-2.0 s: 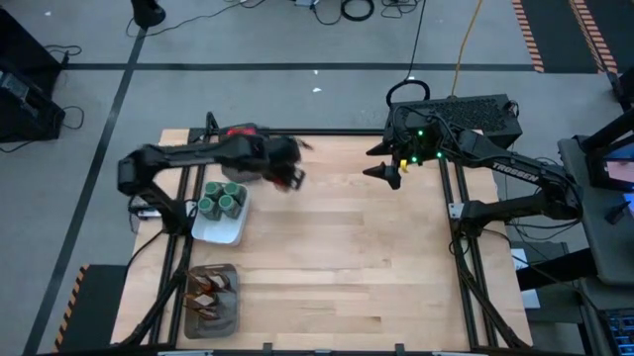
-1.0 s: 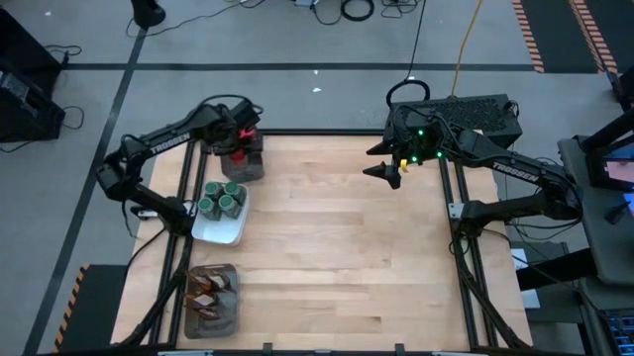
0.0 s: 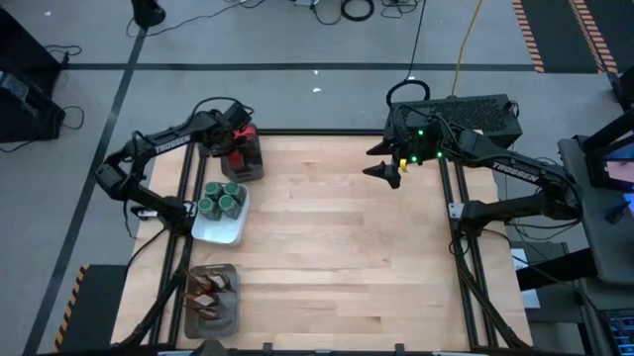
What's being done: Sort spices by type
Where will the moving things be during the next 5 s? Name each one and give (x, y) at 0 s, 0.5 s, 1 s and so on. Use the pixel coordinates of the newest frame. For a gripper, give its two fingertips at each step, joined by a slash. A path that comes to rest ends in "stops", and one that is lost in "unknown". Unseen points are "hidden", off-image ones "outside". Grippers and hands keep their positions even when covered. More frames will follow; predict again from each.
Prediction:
robot's left gripper: (228, 153)/(241, 151) (218, 148)/(231, 146) (224, 150)/(237, 150) (227, 148)/(241, 148) (227, 148)/(241, 148) (226, 147)/(240, 148) (222, 144)/(241, 146) (227, 135)/(246, 138) (243, 123)/(257, 134) (261, 129)/(267, 141) (263, 146)/(264, 158)
robot's right gripper: (362, 171)/(366, 154) (362, 170)/(366, 154) (362, 170)/(366, 155) (360, 168)/(365, 153) (360, 165)/(366, 151) (360, 165)/(366, 150) (360, 165)/(366, 150) (360, 165)/(366, 150) (358, 161)/(363, 146) (324, 170)/(324, 154) (324, 175)/(323, 165)

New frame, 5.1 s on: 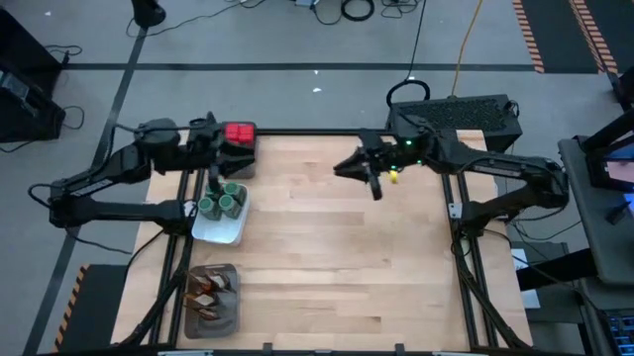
robot's left gripper: (257, 149)/(257, 158) (237, 170)/(237, 170) (226, 183)/(226, 184) (244, 192)/(244, 192) (248, 193)/(248, 194) (247, 187)/(247, 187) stops
robot's right gripper: (332, 173)/(331, 169) (361, 166)/(361, 166) (374, 169)/(374, 169) (380, 172)/(380, 172) (380, 180)/(380, 180) (386, 198)/(386, 198) stops

